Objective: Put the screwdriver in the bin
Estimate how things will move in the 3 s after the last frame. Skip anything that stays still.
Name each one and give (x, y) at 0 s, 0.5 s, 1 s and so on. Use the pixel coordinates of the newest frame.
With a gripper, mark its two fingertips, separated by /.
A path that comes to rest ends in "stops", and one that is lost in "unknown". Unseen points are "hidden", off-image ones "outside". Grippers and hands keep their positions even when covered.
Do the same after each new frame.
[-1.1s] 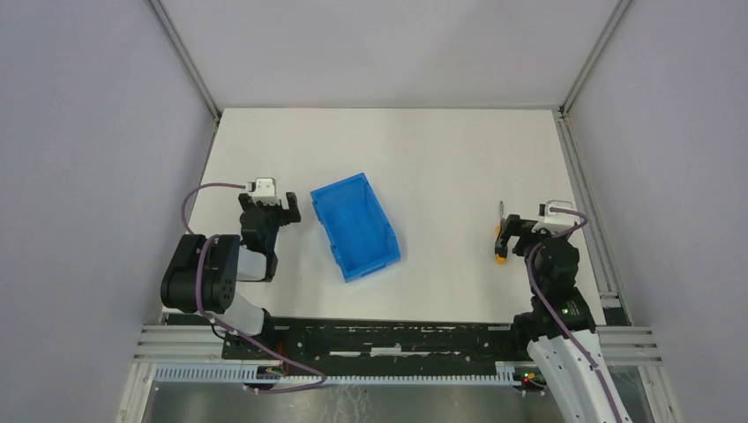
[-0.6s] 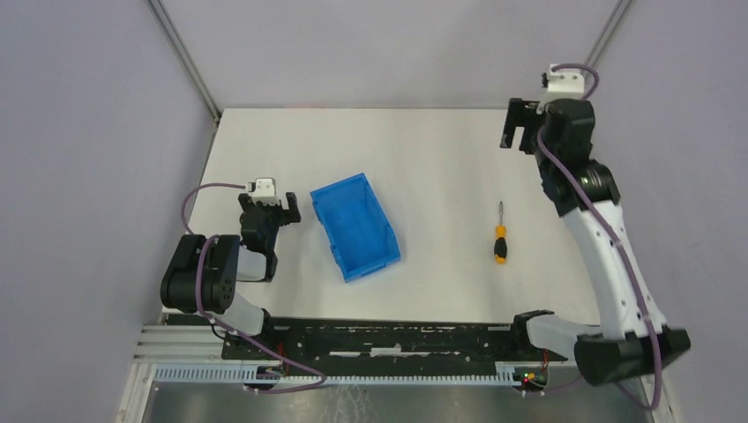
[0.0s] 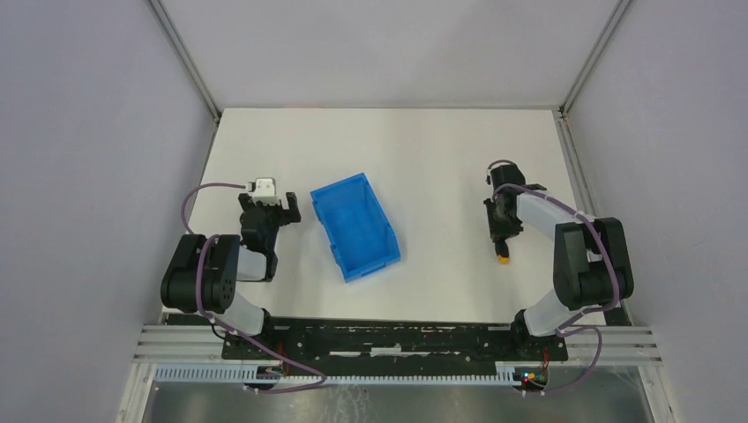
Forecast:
screwdriver with black and orange handle: (500, 234) (504, 181) (443, 195) (358, 229) stops
right gripper: (494, 238)/(505, 237) (500, 187)/(511, 186) (441, 202)/(452, 198) (359, 237)/(368, 230) (360, 242)/(371, 235) (357, 220)/(382, 215) (435, 233)/(484, 210)

